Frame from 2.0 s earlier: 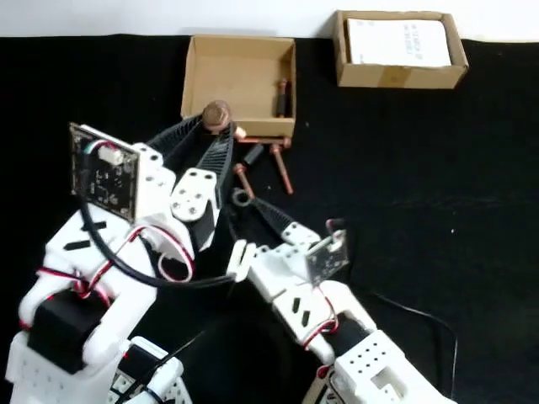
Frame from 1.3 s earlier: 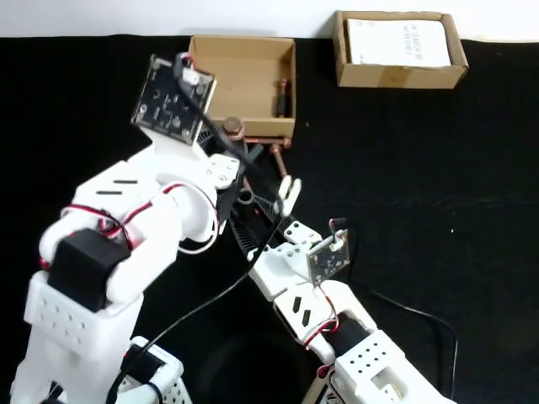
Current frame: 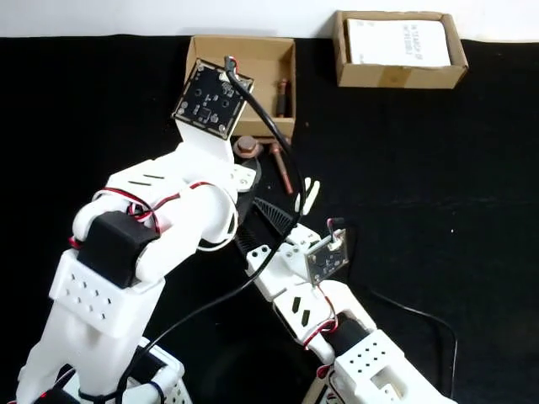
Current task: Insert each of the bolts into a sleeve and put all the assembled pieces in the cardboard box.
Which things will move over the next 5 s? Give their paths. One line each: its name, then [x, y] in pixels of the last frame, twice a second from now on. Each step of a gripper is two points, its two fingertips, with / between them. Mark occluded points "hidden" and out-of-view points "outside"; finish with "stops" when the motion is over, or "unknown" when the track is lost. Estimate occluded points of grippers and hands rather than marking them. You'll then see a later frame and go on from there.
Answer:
copper bolt: [246, 151] [243, 152] [257, 162] [255, 170] [252, 195] [271, 189] [279, 142] [270, 81] [263, 80] [274, 89] [277, 95]
black sleeve: hidden hidden hidden hidden hidden [284, 184] [278, 147] [269, 84] [262, 82] [273, 89] hidden
left gripper: [236, 155]/[256, 159] [233, 157]/[253, 161] [245, 167]/[265, 172] [243, 174]/[262, 179] [235, 196]/[261, 204] [205, 195]/[234, 208] [146, 225]/[176, 235] [77, 284]/[109, 286] [67, 269]/[101, 271] stops
right gripper: [232, 206]/[253, 198] [232, 206]/[253, 197] [234, 206]/[254, 197] [234, 206]/[254, 198] [235, 207]/[255, 199] [254, 190]/[277, 184] [263, 141]/[288, 137] [257, 78]/[280, 76] [251, 76]/[273, 74] [263, 83]/[285, 81] [267, 80]/[294, 77]

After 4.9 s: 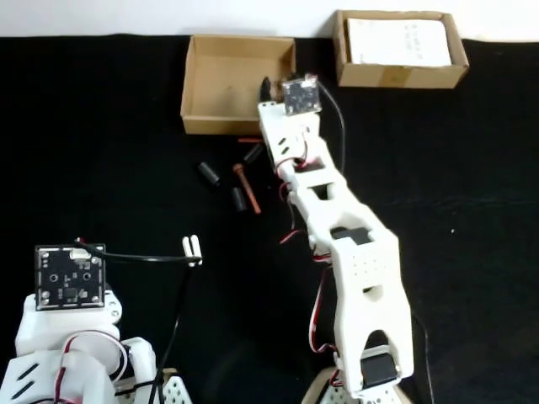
copper bolt: [277, 95] hidden [282, 110] stops
copper bolt: [247, 189] [247, 189] [247, 189] hidden hidden hidden [242, 189] hidden hidden hidden [259, 186]
left gripper: [67, 268]/[100, 270] [61, 265]/[95, 265] [59, 263]/[93, 263] [61, 259]/[95, 259] [61, 258]/[96, 258] [61, 258]/[96, 258] [61, 258]/[96, 258] [61, 258]/[96, 258] [61, 258]/[96, 258] [44, 233]/[80, 232] [21, 201]/[59, 199]
right gripper: [266, 78]/[294, 76] [268, 89]/[296, 84] [243, 148]/[271, 141] [225, 188]/[253, 179] [223, 198]/[251, 188] [220, 203]/[244, 193] [201, 196]/[227, 183] [222, 204]/[248, 194] [231, 202]/[248, 196] [263, 171]/[281, 166] [301, 132]/[323, 128]

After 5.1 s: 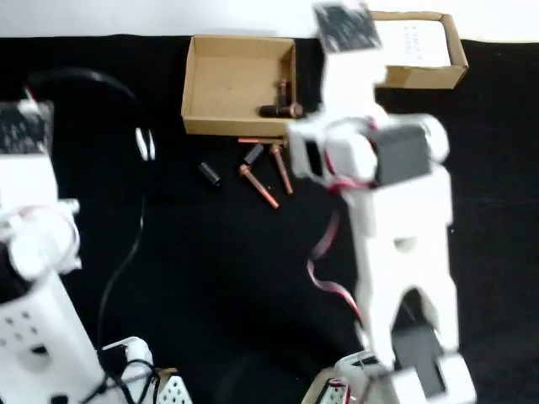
copper bolt: [259, 186] [259, 186] [259, 186] [259, 186] [257, 187] [247, 196] [235, 199] [234, 162] [240, 141] [258, 146] [275, 151]
black sleeve: hidden [364, 242] [364, 243] [362, 248] [361, 251] [362, 250] [356, 245] [320, 230] [299, 221] hidden hidden
left gripper: [17, 195]/[55, 193] [141, 172]/[176, 167] [216, 171]/[248, 164] [236, 178]/[266, 170] [237, 181]/[263, 171] [235, 184]/[249, 179] [229, 185]/[243, 187] [225, 159]/[244, 163] [230, 144]/[251, 151] [247, 145]/[269, 154] [264, 147]/[287, 158]
right gripper: [309, 125]/[331, 120] [341, 207]/[362, 205] [354, 242]/[375, 240] [353, 247]/[373, 245] [352, 250]/[372, 248] [352, 249]/[372, 248] [345, 245]/[366, 243] [307, 234]/[329, 229] [281, 225]/[303, 219] [273, 220]/[295, 215] [264, 215]/[287, 210]

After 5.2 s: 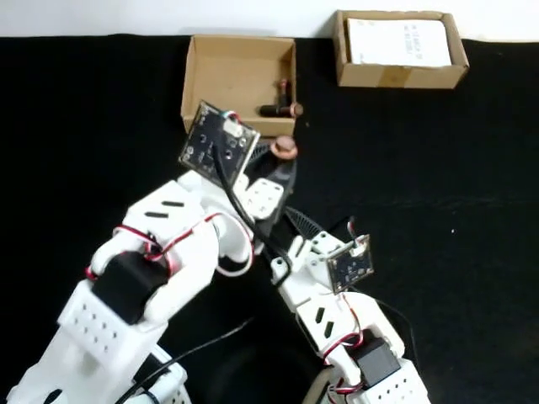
copper bolt: [282, 153] [276, 170] [270, 186] [277, 167] [288, 139] [299, 111] [259, 85] hidden hidden [232, 98] [229, 99]
black sleeve: hidden hidden hidden hidden hidden [298, 114] [258, 90] [236, 95] [234, 101] [236, 105] [232, 106]
left gripper: [270, 147]/[294, 160] [265, 166]/[287, 177] [259, 185]/[281, 194] [226, 186]/[251, 194] [185, 182]/[215, 190] [145, 178]/[180, 187] [86, 181]/[124, 183] [72, 188]/[110, 188] [68, 191]/[106, 190] [60, 195]/[98, 192] [67, 203]/[104, 200]
right gripper: [261, 213]/[284, 208] [261, 213]/[284, 208] [261, 213]/[284, 207] [267, 186]/[290, 181] [274, 152]/[298, 149] [282, 119]/[307, 117] [247, 91]/[269, 86] [228, 93]/[251, 85] [239, 101]/[265, 94] [261, 112]/[288, 105] [258, 127]/[286, 122]

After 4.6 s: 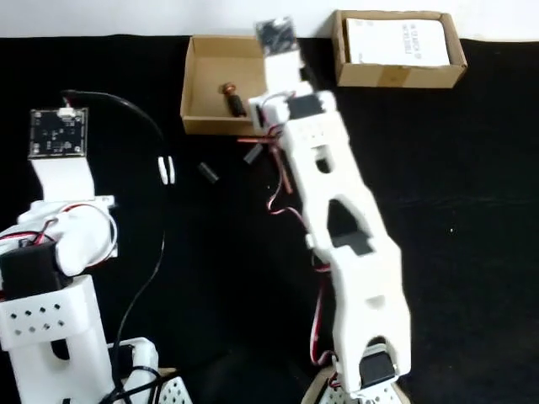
copper bolt: [232, 98] [228, 100] [223, 101] [220, 102] [220, 102] [220, 102] [220, 102] [220, 102] [220, 102] [220, 102] hidden
black sleeve: [236, 105] [231, 106] [226, 108] [223, 109] [223, 109] [223, 109] [223, 109] [223, 109] [223, 109] [223, 109] hidden
left gripper: [58, 195]/[97, 193] [70, 204]/[106, 201] [81, 213]/[115, 210] [88, 219]/[120, 215] [89, 219]/[121, 216] [89, 219]/[121, 216] [87, 218]/[119, 214] [90, 211]/[122, 208] [96, 200]/[128, 199] [128, 187]/[160, 187] [243, 170]/[275, 168]
right gripper: [265, 114]/[293, 108] [256, 130]/[284, 126] [246, 147]/[274, 144] [239, 156]/[268, 155] [244, 156]/[269, 155] [254, 176]/[272, 173] [248, 216]/[265, 210] [251, 226]/[267, 219] [264, 212]/[281, 205] [293, 200]/[311, 196] [369, 206]/[387, 208]

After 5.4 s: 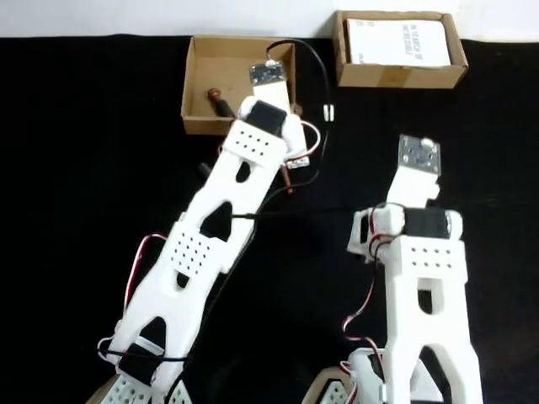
copper bolt: [281, 168] [281, 168] [273, 172] [269, 167] [250, 106] [211, 165] [263, 184] [274, 189] [267, 184] [270, 185] [275, 178]
black sleeve: hidden hidden hidden hidden [359, 242] [280, 229] hidden hidden hidden hidden hidden
left gripper: [266, 171]/[296, 165] [262, 171]/[287, 162] [264, 169]/[278, 165] [264, 156]/[277, 160] [238, 110]/[258, 117] [205, 157]/[223, 165] [255, 176]/[274, 188] [266, 187]/[283, 197] [259, 185]/[276, 195] [262, 186]/[279, 194] [265, 178]/[282, 186]
right gripper: [364, 230]/[383, 231] [362, 235]/[382, 237] [362, 235]/[382, 237] [363, 228]/[383, 230] [340, 242]/[369, 240] [264, 230]/[288, 223] [240, 240]/[261, 230] [243, 241]/[265, 233] [243, 236]/[265, 228] stops

